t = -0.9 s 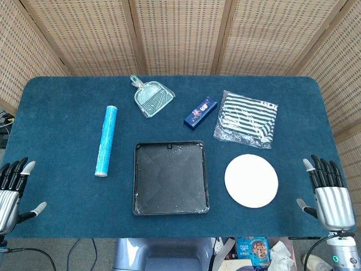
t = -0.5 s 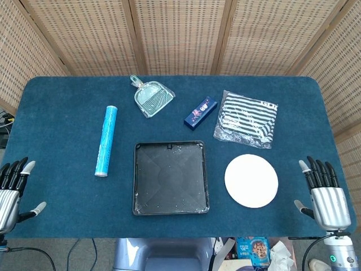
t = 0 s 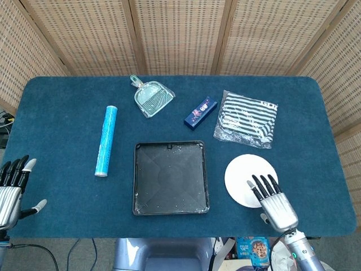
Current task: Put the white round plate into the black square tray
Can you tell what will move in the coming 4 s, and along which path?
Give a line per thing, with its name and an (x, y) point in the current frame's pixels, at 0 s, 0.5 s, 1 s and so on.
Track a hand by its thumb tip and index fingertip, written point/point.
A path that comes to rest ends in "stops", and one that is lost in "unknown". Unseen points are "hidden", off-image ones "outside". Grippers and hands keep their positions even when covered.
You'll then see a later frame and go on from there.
white round plate: (252, 181) (252, 181) (252, 177) (253, 167) (241, 151) (200, 153) (168, 169) (163, 176) (165, 178)
left robot hand: (46, 200)/(35, 160) (46, 200)/(36, 159) (47, 199)/(37, 159) (47, 199)/(37, 159) (46, 197)/(37, 157) (45, 194)/(34, 153) stops
right robot hand: (261, 213)/(248, 182) (253, 207)/(241, 181) (253, 197)/(245, 180) (257, 182)/(252, 172) (249, 164)/(244, 155) (210, 162)/(204, 155) (177, 171)/(170, 167) (177, 176)/(161, 162) (204, 169)/(189, 154)

